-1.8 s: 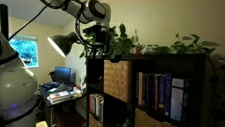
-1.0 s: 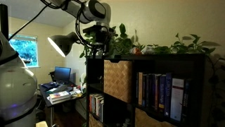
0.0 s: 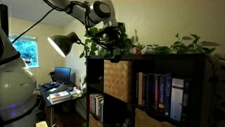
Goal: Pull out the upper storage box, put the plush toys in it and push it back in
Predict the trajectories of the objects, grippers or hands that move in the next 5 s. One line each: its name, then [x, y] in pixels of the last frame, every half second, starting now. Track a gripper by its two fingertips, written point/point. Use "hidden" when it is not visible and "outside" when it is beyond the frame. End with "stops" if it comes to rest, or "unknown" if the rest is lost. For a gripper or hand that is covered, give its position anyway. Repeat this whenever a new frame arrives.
gripper: [123, 55]/[113, 57] [123, 55]/[113, 56] [117, 56]/[107, 58] [115, 57]/[105, 59] [116, 59]/[106, 61] [116, 59]/[106, 62] [115, 60]/[106, 63] [116, 62]/[106, 66] [115, 65]/[106, 68] [111, 65]/[102, 67] [109, 65]/[99, 67]

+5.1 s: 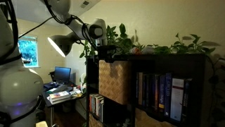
orange plush toy: [136, 51] [136, 51] [136, 51] [136, 51] [136, 51] [136, 51] [135, 50] [133, 49] [128, 49] [120, 52] [116, 56]
gripper: [109, 65]/[99, 67] [113, 60]/[103, 63] [120, 53]/[111, 57] [128, 47]/[119, 53] [134, 46]/[124, 52] [138, 46]/[129, 53] [139, 49]/[132, 54] [137, 50]/[133, 52] [129, 48]/[126, 50] [121, 53]/[118, 54] [118, 57]/[114, 58]

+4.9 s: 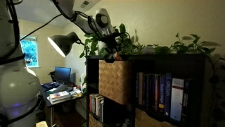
gripper: [118, 56]/[115, 57] [118, 56]/[112, 59] [120, 54]/[111, 57] [128, 48]/[119, 53] [137, 44]/[126, 50] [137, 44]/[127, 50] [147, 43]/[136, 49] [152, 47]/[141, 53] [152, 49]/[144, 53] [150, 51]/[147, 53] [146, 50]/[145, 51]

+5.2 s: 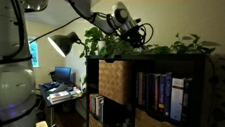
grey plush toy: [142, 49] [132, 50] [125, 51] [120, 54] [116, 58] [116, 60] stops
gripper: [144, 50]/[142, 50] [135, 50]/[133, 51] [127, 52]/[126, 53] [121, 55]/[120, 55] [119, 60]/[117, 60] [122, 59]/[117, 60] [123, 54]/[113, 56] [121, 51]/[111, 53] [121, 51]/[110, 53] [119, 51]/[108, 54] [113, 52]/[103, 55]

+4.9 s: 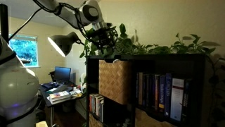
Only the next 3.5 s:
gripper: [114, 52]/[104, 54] [111, 59]/[102, 60] [110, 64]/[106, 65] [110, 66]/[110, 66] [113, 66]/[112, 66] [115, 66]/[114, 66] [116, 66]/[115, 66] [114, 65]/[111, 66]

